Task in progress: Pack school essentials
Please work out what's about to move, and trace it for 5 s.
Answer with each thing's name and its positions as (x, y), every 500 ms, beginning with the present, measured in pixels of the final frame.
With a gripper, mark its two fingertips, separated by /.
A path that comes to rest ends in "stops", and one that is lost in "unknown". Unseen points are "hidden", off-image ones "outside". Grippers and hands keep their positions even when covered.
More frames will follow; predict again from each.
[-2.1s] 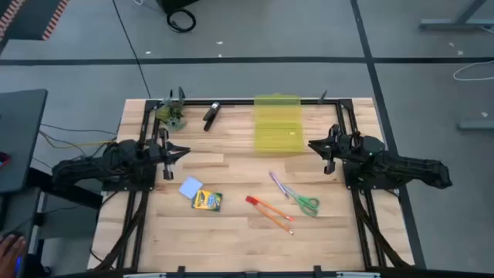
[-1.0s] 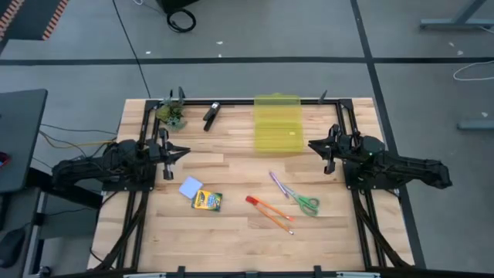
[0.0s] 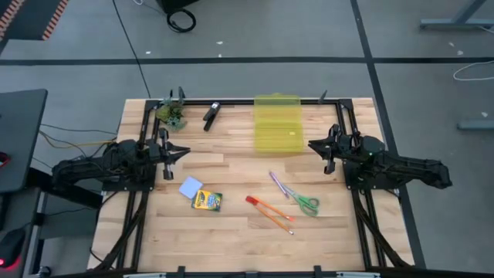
robot's left gripper: (190, 148)/(190, 150) (190, 148)/(190, 150) (190, 148)/(190, 150) (190, 149)/(190, 150) (190, 148)/(190, 150) (190, 148)/(190, 150) (191, 152)/(191, 153) (191, 158)/(191, 159) (191, 153)/(191, 154) (191, 147)/(191, 147) (191, 145)/(191, 146)
robot's right gripper: (308, 144)/(308, 142) (308, 144)/(308, 142) (308, 144)/(308, 142) (308, 144)/(308, 142) (308, 144)/(308, 142) (308, 144)/(308, 142) (307, 146)/(307, 144) (306, 150)/(306, 147) (305, 144)/(305, 142) (294, 153)/(295, 151) (286, 156)/(287, 154)

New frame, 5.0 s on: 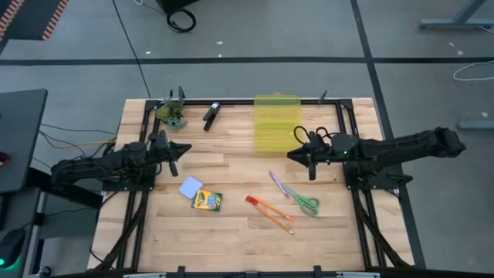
robot's right gripper: (286, 156)/(287, 154) (283, 166)/(283, 164) (283, 170)/(283, 167) (282, 176)/(283, 170) (273, 183)/(275, 176) (268, 189)/(269, 182) (266, 192)/(268, 185) (269, 195)/(271, 188) (268, 202)/(270, 195) (269, 209)/(271, 202) (270, 211)/(272, 203)

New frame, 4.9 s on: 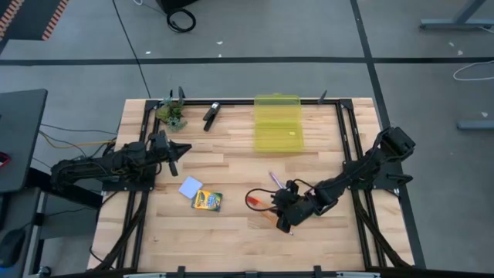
orange pencil with eraser cap: (273, 208) (273, 208) (273, 208) hidden hidden hidden (275, 198) (276, 181) (276, 162) hidden hidden
robot's right gripper: (270, 211)/(272, 203) (269, 211)/(270, 205) (267, 207)/(268, 201) (263, 204)/(264, 201) (263, 202)/(264, 201) (265, 200)/(265, 199) (265, 196)/(266, 194) (267, 179)/(267, 177) (268, 164)/(268, 163) (270, 152)/(270, 150) (273, 141)/(272, 140)

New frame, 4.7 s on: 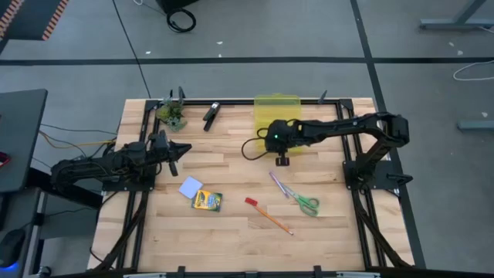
robot's right gripper: (271, 147)/(271, 145) (272, 138)/(272, 136) (272, 133)/(272, 132) (271, 132)/(271, 131) (271, 129)/(271, 128) (272, 131)/(272, 129) (273, 129)/(273, 127) (274, 129)/(274, 125) (269, 130)/(270, 126) (264, 136)/(266, 130) (260, 141)/(263, 135)

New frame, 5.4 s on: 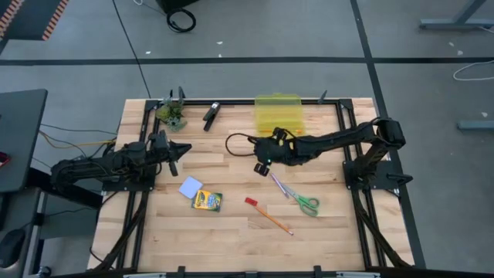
robot's right gripper: (257, 152)/(261, 146) (261, 160)/(265, 154) (269, 172)/(274, 168) (268, 178)/(273, 174) (269, 178)/(274, 174) (270, 176)/(275, 172) (271, 176)/(273, 174) (271, 177)/(273, 175) (269, 174)/(271, 172) (270, 165)/(272, 163) (271, 157)/(272, 155)

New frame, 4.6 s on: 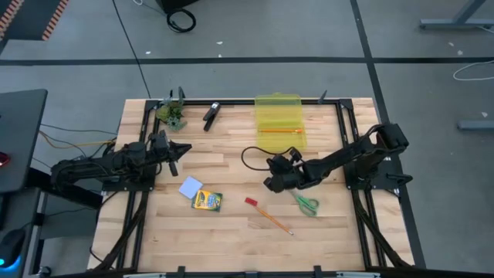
robot's right gripper: (270, 163)/(272, 161) (271, 155)/(272, 153) (273, 141)/(274, 139) (270, 133)/(271, 131) (266, 134)/(266, 132) (267, 133)/(267, 130) (271, 131)/(271, 128) (272, 132)/(272, 129) (270, 136)/(271, 130) (267, 140)/(267, 134) (256, 153)/(257, 147)

